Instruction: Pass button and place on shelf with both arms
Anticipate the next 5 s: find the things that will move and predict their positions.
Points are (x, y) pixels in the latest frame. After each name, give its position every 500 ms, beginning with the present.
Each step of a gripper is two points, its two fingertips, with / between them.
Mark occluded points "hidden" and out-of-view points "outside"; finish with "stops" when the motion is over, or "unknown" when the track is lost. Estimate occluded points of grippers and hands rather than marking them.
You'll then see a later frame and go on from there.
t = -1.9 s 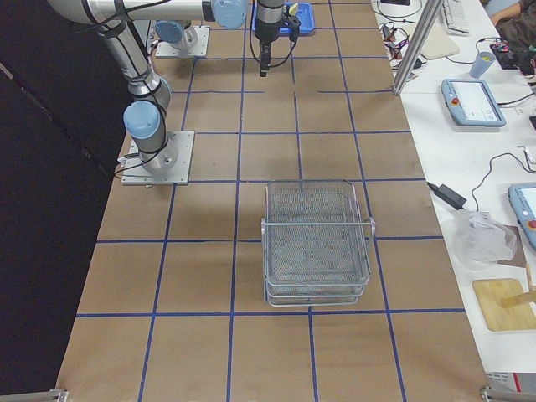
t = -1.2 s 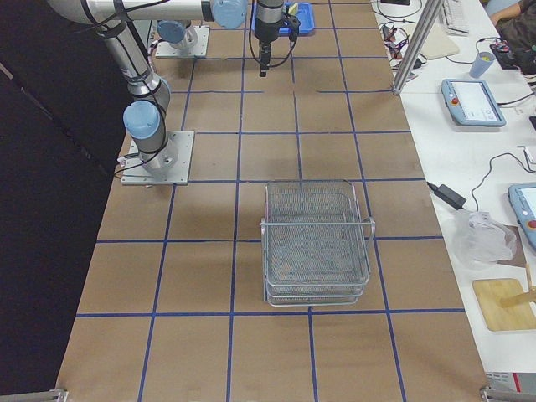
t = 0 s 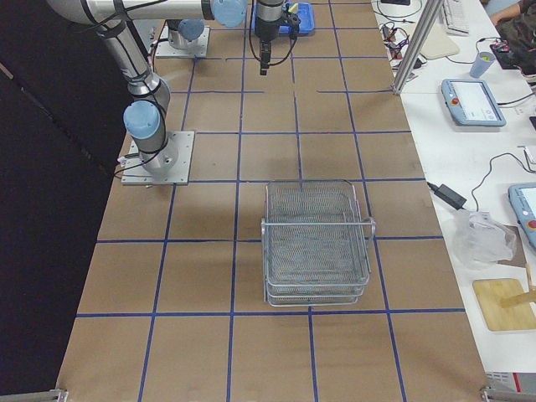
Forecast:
robot's left gripper: (266, 12)/(264, 22) (260, 20)/(257, 29) (258, 26)/(256, 30) (262, 24)/(260, 27) (282, 14)/(278, 16) (292, 24)/(285, 24) (292, 38)/(285, 38) (288, 47)/(280, 47) stops
robot's right gripper: (263, 58)/(263, 75) (262, 58)/(262, 75) (264, 59)/(264, 76) (265, 57)/(265, 74) (269, 58)/(273, 75) (271, 57)/(282, 76) (268, 52)/(288, 67) (267, 52)/(289, 64) (269, 54)/(292, 64) (269, 48)/(292, 55) (267, 44)/(291, 49)

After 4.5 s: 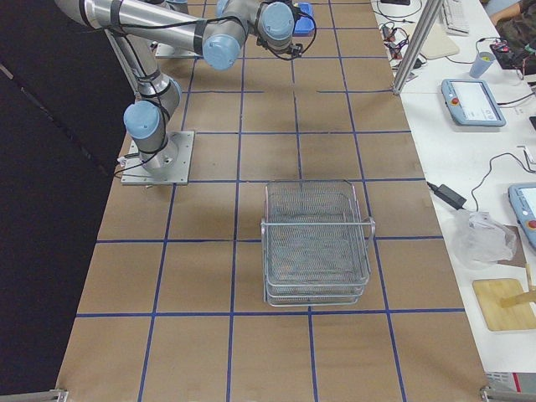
red push button: hidden hidden hidden hidden hidden hidden hidden hidden hidden (290, 61) (305, 104)
robot's left gripper: (285, 48)/(276, 49) (285, 47)/(277, 48) (287, 45)/(279, 47) (286, 44)/(277, 45) (286, 43)/(277, 44) (285, 43)/(276, 44) (285, 43)/(276, 44) (286, 42)/(277, 44) (292, 35)/(272, 38) (299, 14)/(279, 21) outside/(290, 9)
robot's right gripper: (269, 48)/(292, 55) (267, 44)/(291, 49) (269, 40)/(293, 44) (269, 39)/(293, 42) (269, 37)/(292, 40) (275, 36)/(290, 38) (277, 37)/(288, 38) (278, 37)/(288, 38) (278, 38)/(288, 39) (286, 61)/(296, 62) (300, 106)/(311, 109)

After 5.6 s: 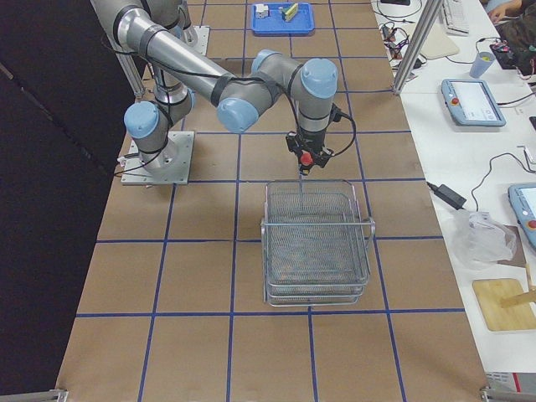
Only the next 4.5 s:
red push button: (306, 162) (304, 174) (303, 183) (303, 185) stops
robot's left gripper: outside/(294, 2) outside/(288, 1) outside outside stops
robot's right gripper: (300, 164)/(310, 170) (297, 178)/(306, 184) (298, 184)/(307, 191) (295, 185)/(309, 197) (286, 165)/(305, 185) (277, 103)/(284, 125) (272, 58)/(271, 75) (263, 43)/(260, 60) (261, 49)/(257, 65) (261, 52)/(255, 68)

